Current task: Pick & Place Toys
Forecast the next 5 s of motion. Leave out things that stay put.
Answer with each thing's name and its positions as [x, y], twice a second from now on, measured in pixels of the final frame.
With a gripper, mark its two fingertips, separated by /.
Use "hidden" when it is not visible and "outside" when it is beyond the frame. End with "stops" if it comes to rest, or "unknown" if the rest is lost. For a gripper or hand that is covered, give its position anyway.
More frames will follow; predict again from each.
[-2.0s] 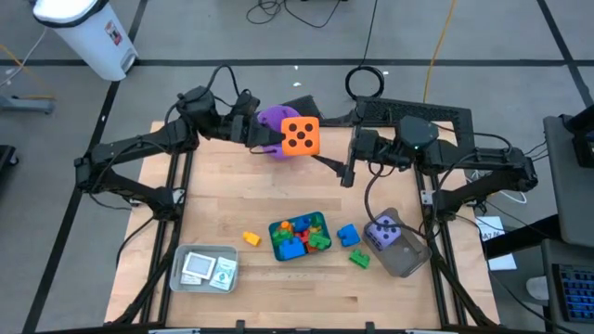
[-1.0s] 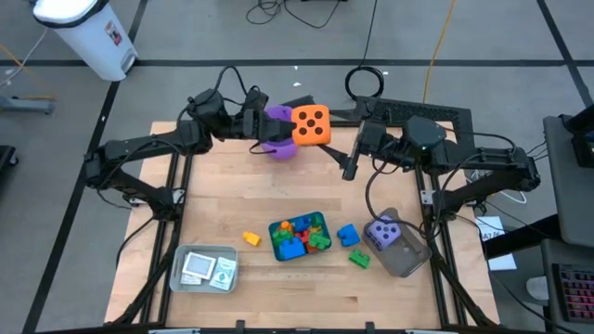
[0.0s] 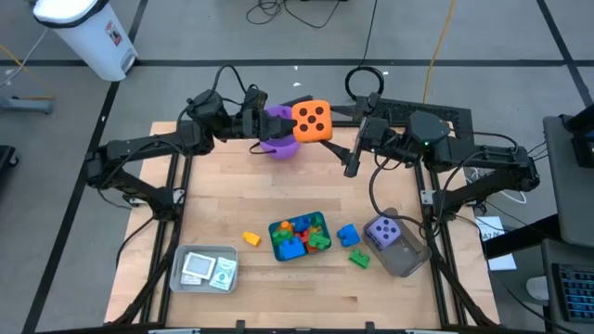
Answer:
orange foam die: [312, 122] [312, 123] [312, 122] [311, 118] [311, 114] [312, 112] [313, 112] [314, 111] [315, 110] [317, 107] [322, 102]
robot's left gripper: [311, 135]/[304, 133] [311, 136]/[304, 134] [311, 136]/[303, 135] [311, 133]/[302, 132] [311, 128]/[301, 129] [310, 121]/[300, 123] [310, 120]/[300, 121] stops
robot's right gripper: [306, 155]/[313, 129] [306, 156]/[313, 129] [307, 152]/[314, 129] [308, 144]/[314, 128] [310, 137]/[315, 126] [317, 128]/[323, 117] [320, 125]/[325, 115] [320, 125]/[326, 114] [325, 120]/[331, 110] [329, 116]/[334, 109] [336, 111]/[338, 106]

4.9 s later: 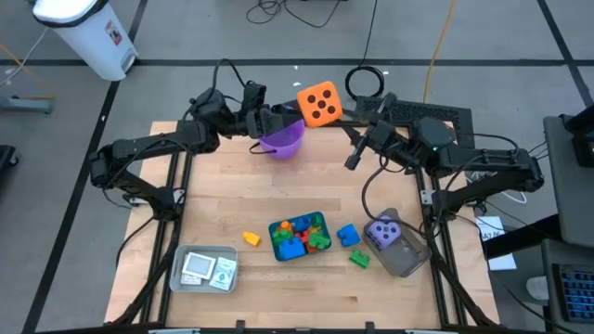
orange foam die: [319, 104] [335, 96] [353, 135] [376, 178] [398, 214] [410, 239] [411, 255] [408, 258] stops
robot's left gripper: [309, 116]/[298, 121] [308, 114]/[298, 119] [308, 113]/[298, 117] [309, 117]/[300, 125] [310, 121]/[303, 130] [311, 122]/[304, 131] [311, 123]/[304, 132] [311, 124]/[305, 133] [312, 128]/[305, 137] [312, 134]/[298, 147] [305, 152]/[285, 171]
robot's right gripper: [334, 112]/[337, 107] [348, 106]/[350, 102] [367, 139]/[369, 134] [390, 171]/[390, 169] [411, 211]/[411, 210] [419, 231]/[419, 230] [416, 248]/[416, 248] [413, 250]/[413, 249] [411, 252]/[412, 245] [372, 223]/[371, 219] [344, 229]/[345, 222]

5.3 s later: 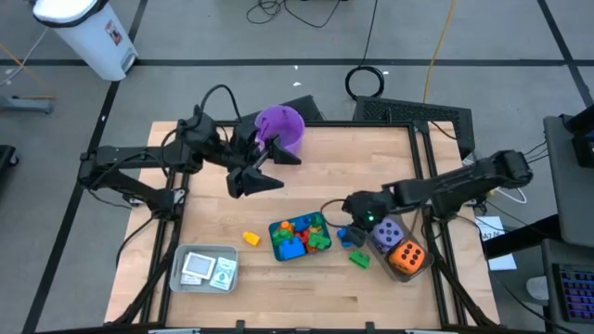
blue toy block: [348, 236] [348, 236] [348, 236] [347, 236] [345, 237] [343, 239] [341, 242] [339, 246] [336, 235] [333, 208] [333, 179]
robot's left gripper: [302, 164]/[284, 185] [301, 170]/[286, 190] [302, 166]/[291, 187] [303, 162]/[293, 183] [303, 162]/[293, 183] [303, 163]/[294, 183] [303, 163]/[294, 183] [303, 164]/[294, 184] [303, 165]/[294, 184] [304, 156]/[296, 176] [321, 162]/[320, 178]
robot's right gripper: [342, 241]/[345, 235] [351, 231]/[356, 226] [353, 231]/[357, 224] [346, 232]/[350, 228] [346, 231]/[349, 228] [341, 233]/[344, 230] [338, 237]/[339, 235] [336, 240]/[336, 240] [336, 238]/[336, 238] [337, 201]/[337, 201] [342, 177]/[342, 177]

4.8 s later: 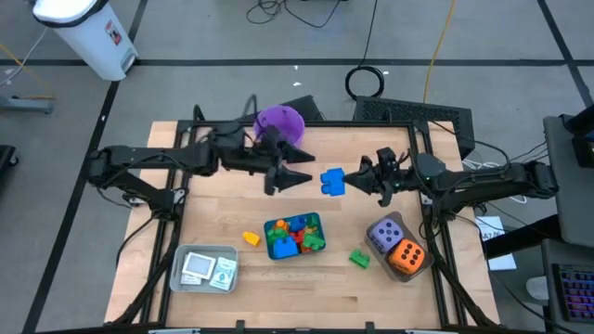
blue toy block: [332, 182] [334, 175] [334, 172] [331, 172] [325, 174] [292, 218] [294, 223] stops
robot's left gripper: [313, 159]/[310, 177] [330, 163]/[331, 177] [335, 167]/[337, 178] [336, 168]/[337, 173] [332, 171]/[331, 176] [294, 214]/[294, 222] [295, 220]/[296, 228] [297, 218]/[298, 228] [298, 214]/[300, 228] [304, 189]/[305, 201] [301, 181]/[302, 193]
robot's right gripper: [342, 178]/[342, 178] [344, 173]/[344, 173] [343, 169]/[343, 169] [341, 169]/[340, 168] [355, 159]/[351, 153] [352, 161]/[348, 155] [349, 163]/[345, 158] [346, 165]/[342, 160] [345, 166]/[342, 161] [337, 193]/[335, 186] [368, 269]/[366, 263]

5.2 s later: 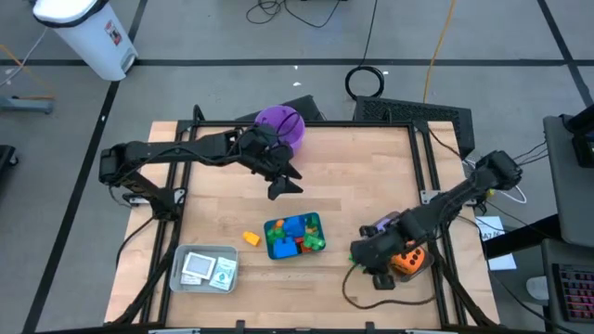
green toy block: [359, 259] [359, 259] [359, 259] [355, 253] [345, 239] [313, 218] [311, 226] stops
robot's left gripper: [301, 179]/[302, 192] [301, 180]/[302, 192] [301, 179]/[302, 191] [301, 179]/[302, 190] [301, 181]/[301, 191] [297, 172]/[295, 182] [288, 166]/[285, 177] [289, 173]/[286, 186] [260, 204]/[259, 220] [255, 223]/[252, 238] [257, 229]/[253, 243]
robot's right gripper: [364, 273]/[363, 267] [352, 266]/[352, 251] [358, 270]/[356, 254] [356, 259]/[354, 249] [342, 248]/[342, 238] [309, 214]/[312, 206] [305, 224]/[308, 216] [304, 222]/[309, 211] [309, 218]/[312, 208] [313, 207]/[315, 197] [316, 209]/[319, 199]

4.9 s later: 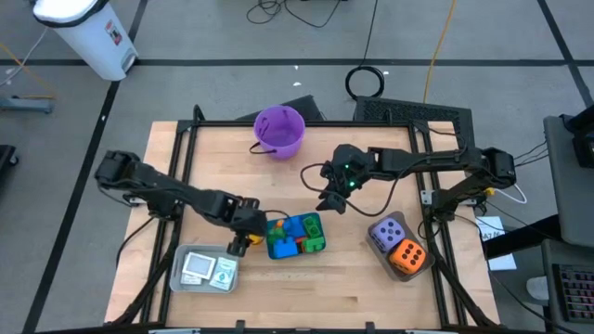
yellow toy block: [254, 238] [256, 240] [257, 234] [260, 225] [260, 209] [263, 204] [268, 210] [272, 221] [277, 232] stops
robot's left gripper: [257, 227]/[253, 241] [256, 232]/[251, 246] [254, 226]/[251, 239] [257, 223]/[256, 230] [249, 211]/[249, 219] [253, 199]/[254, 208] [272, 217]/[272, 226] [274, 229]/[272, 238] [277, 231]/[275, 243] [278, 223]/[277, 239] [278, 218]/[277, 232]

